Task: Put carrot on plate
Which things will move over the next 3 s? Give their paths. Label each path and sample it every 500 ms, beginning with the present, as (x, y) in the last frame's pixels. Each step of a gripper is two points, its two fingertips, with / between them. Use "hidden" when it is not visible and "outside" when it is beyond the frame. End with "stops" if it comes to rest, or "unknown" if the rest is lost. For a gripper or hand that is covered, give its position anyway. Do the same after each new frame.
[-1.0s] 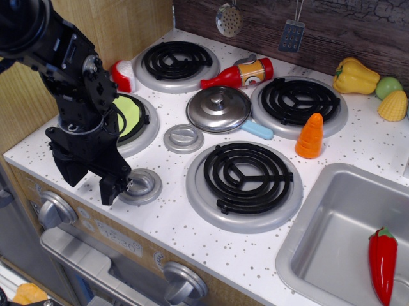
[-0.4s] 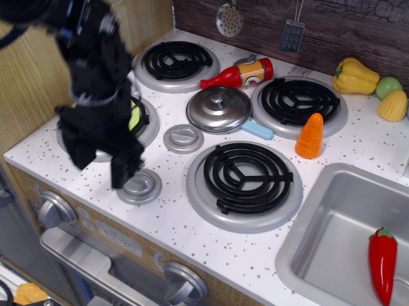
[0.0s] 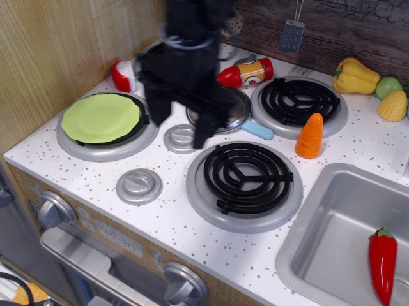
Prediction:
orange toy carrot: (310, 138) (310, 138) (312, 138) (316, 138) (309, 139) (232, 94) (129, 82)
black robot gripper: (158, 124)/(199, 148) (255, 108)/(295, 130) (293, 118)/(329, 137) (301, 134)/(329, 149) (295, 137)/(321, 151) (217, 90)/(243, 106) (116, 82)/(139, 96)

